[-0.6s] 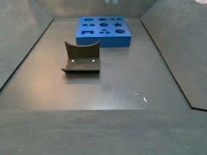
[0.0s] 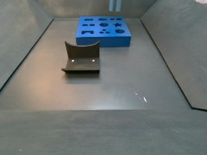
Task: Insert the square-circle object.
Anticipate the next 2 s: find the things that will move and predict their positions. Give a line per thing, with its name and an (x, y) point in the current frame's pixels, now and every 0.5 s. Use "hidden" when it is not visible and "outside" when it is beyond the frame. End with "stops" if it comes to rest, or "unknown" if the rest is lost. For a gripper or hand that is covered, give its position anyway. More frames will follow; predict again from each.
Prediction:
light blue square-circle peg: (115, 5) (117, 7) (116, 8) (118, 8) (119, 9)

